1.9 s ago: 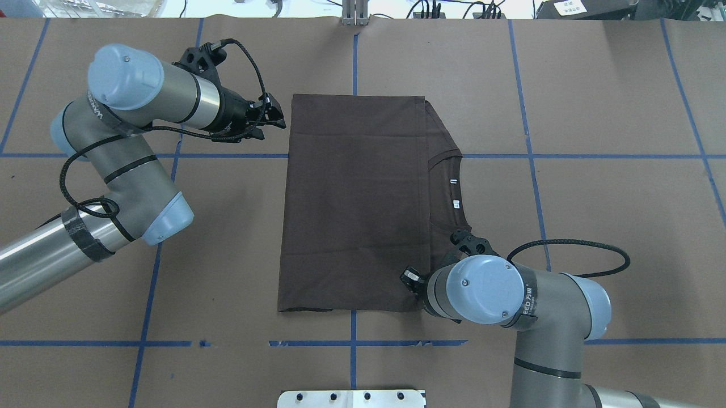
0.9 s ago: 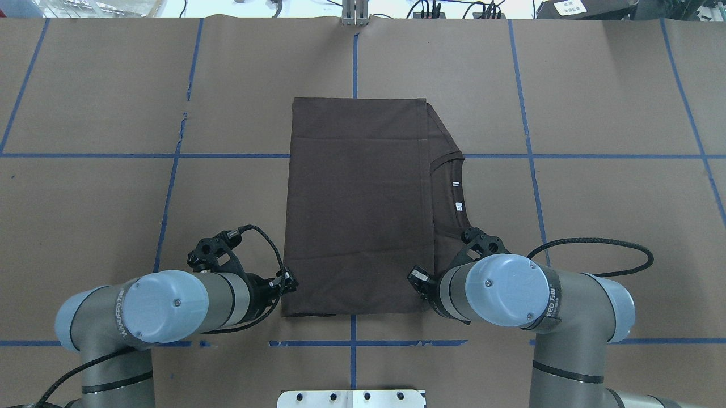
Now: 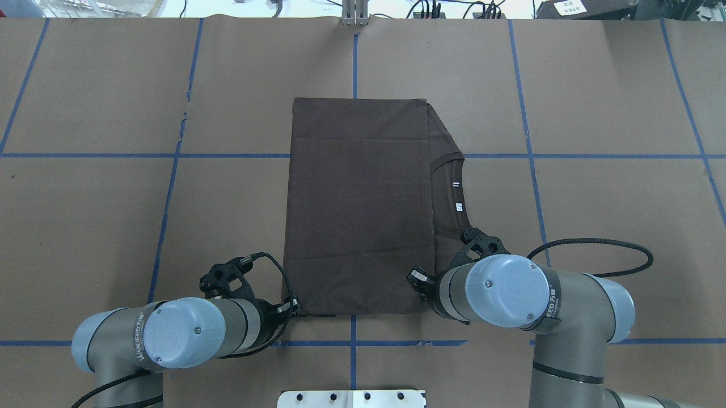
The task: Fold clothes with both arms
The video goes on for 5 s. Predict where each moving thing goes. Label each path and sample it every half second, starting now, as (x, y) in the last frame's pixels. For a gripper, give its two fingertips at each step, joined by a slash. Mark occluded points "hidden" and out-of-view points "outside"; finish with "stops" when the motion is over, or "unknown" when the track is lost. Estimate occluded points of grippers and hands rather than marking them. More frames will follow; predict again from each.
dark brown T-shirt: (370, 207) (370, 207) (370, 207) (370, 207) (371, 212) (373, 231) (370, 246) (368, 227) (366, 209) (361, 190) (352, 169)
robot's left gripper: (277, 323)/(298, 311) (277, 323)/(296, 312) (277, 322)/(294, 312) (287, 317)/(288, 316) (290, 313)/(290, 313) (287, 337)/(288, 337) (291, 343)/(291, 342) (289, 228)/(289, 228) (277, 168)/(277, 167) (269, 129)/(270, 129) (241, 81)/(264, 75)
robot's right gripper: (425, 297)/(427, 298) (425, 297)/(427, 298) (425, 296)/(427, 297) (426, 296)/(428, 297) (427, 296)/(429, 297) (436, 306)/(438, 308) (437, 295)/(438, 296) (419, 197)/(421, 198) (404, 157)/(406, 158) (396, 130)/(398, 133) (404, 73)/(425, 90)

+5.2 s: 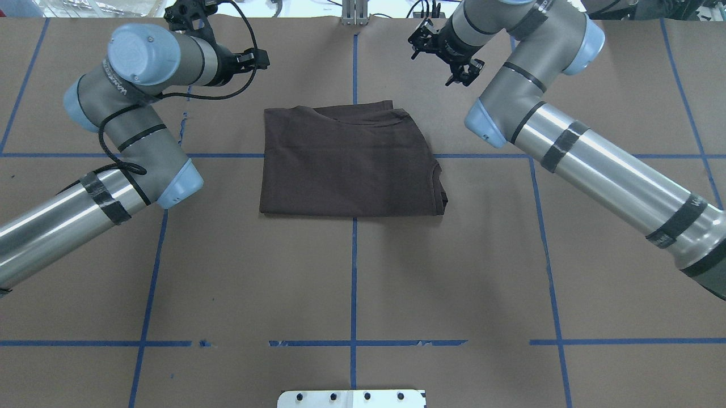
robot's left gripper: (232, 74)/(263, 66) (167, 53)/(206, 50) (22, 19)/(65, 31) outside outside outside outside outside outside outside outside
robot's right gripper: (416, 60)/(446, 83) (498, 52)/(533, 71) (609, 45)/(651, 51) (674, 44)/(720, 44) (703, 83)/outside outside outside outside outside outside outside

